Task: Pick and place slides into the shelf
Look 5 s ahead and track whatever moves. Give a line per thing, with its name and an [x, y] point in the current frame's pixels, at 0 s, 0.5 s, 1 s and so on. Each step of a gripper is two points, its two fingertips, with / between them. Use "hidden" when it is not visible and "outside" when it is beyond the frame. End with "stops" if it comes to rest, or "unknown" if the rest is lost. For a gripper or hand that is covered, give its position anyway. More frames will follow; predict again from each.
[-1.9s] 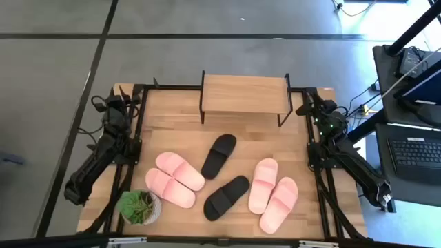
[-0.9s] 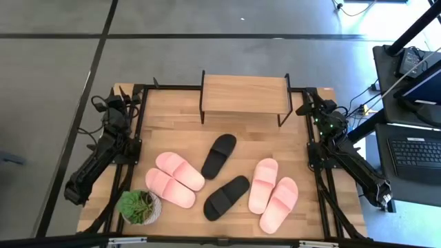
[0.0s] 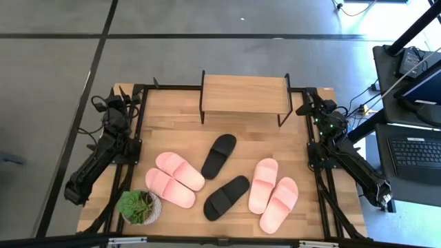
robot's right gripper: [305, 93]/[314, 93] [305, 93]/[314, 93] [305, 93]/[314, 93] [305, 93]/[314, 93] [306, 92]/[314, 92] [315, 83]/[325, 79] [309, 73]/[319, 66] [289, 86]/[295, 74] [278, 108]/[281, 96] [250, 137]/[252, 125] [243, 156]/[245, 145]

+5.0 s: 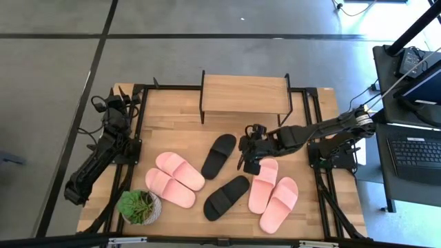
pink slide sandal: [279, 205] [279, 205] [279, 205] [280, 204] [284, 201] [284, 200] [284, 200] [285, 200] [279, 189] [262, 159] [258, 136]
robot's right gripper: [243, 156]/[245, 145] [253, 173]/[256, 162] [268, 200]/[274, 191] [277, 208]/[284, 200] [287, 200]/[292, 194] [290, 197]/[295, 192] [291, 197]/[296, 192] [294, 196]/[295, 196] [288, 189]/[288, 189] [268, 148]/[268, 147] [262, 127]/[263, 127]

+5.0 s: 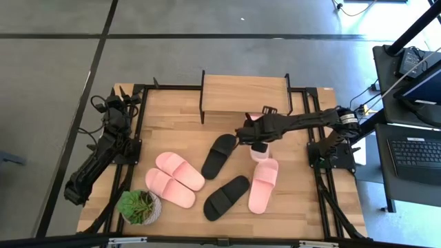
pink slide sandal: [258, 136] [265, 136] [269, 134] [269, 133] [269, 133] [269, 133] [269, 133] [269, 132] [269, 129] [271, 127] [271, 122]
robot's right gripper: [262, 127]/[263, 127] [270, 127]/[270, 127] [272, 128]/[272, 127] [272, 127]/[273, 125] [269, 128]/[270, 125] [265, 138]/[269, 129] [264, 154]/[268, 144] [267, 159]/[270, 151] [273, 156]/[275, 151] [273, 153]/[273, 153] [272, 144]/[272, 144]

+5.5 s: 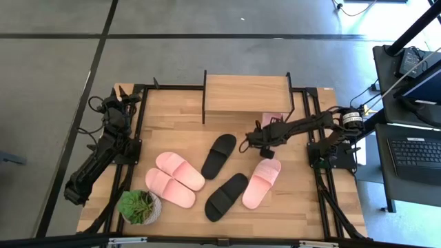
robot's right gripper: [270, 137]/[270, 137] [270, 136]/[270, 136] [274, 131]/[274, 131] [274, 132]/[274, 130] [274, 137]/[275, 130] [258, 151]/[263, 144] [260, 173]/[266, 166] [266, 187]/[269, 180] [269, 185]/[272, 179] [269, 188]/[271, 182] [267, 188]/[270, 178]

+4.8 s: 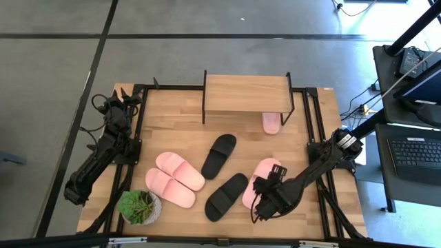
pink slide sandal: [262, 183] [262, 183] [262, 183] [262, 174] [262, 165] [259, 153] [255, 141] [254, 135] stops
robot's right gripper: [265, 190]/[269, 179] [267, 185]/[270, 176] [267, 181]/[270, 174] [274, 173]/[275, 172] [271, 159]/[271, 158] [262, 142]/[263, 141] [258, 130]/[258, 129] [258, 125]/[258, 125] [258, 126]/[259, 123] stops

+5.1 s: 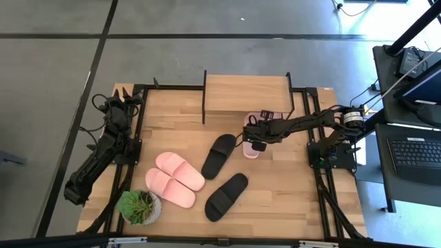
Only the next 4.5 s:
pink slide sandal: [253, 134] [253, 134] [253, 134] [253, 134] [253, 134] [253, 132] [254, 129] [254, 123] [254, 116] [255, 109]
robot's right gripper: [258, 129]/[259, 126] [258, 130]/[259, 125] [256, 132]/[258, 124] [247, 147]/[250, 139] [251, 165]/[252, 156] [251, 162]/[252, 157] [251, 155]/[251, 153] [251, 148]/[251, 148] [255, 138]/[255, 138] [258, 130]/[258, 130]

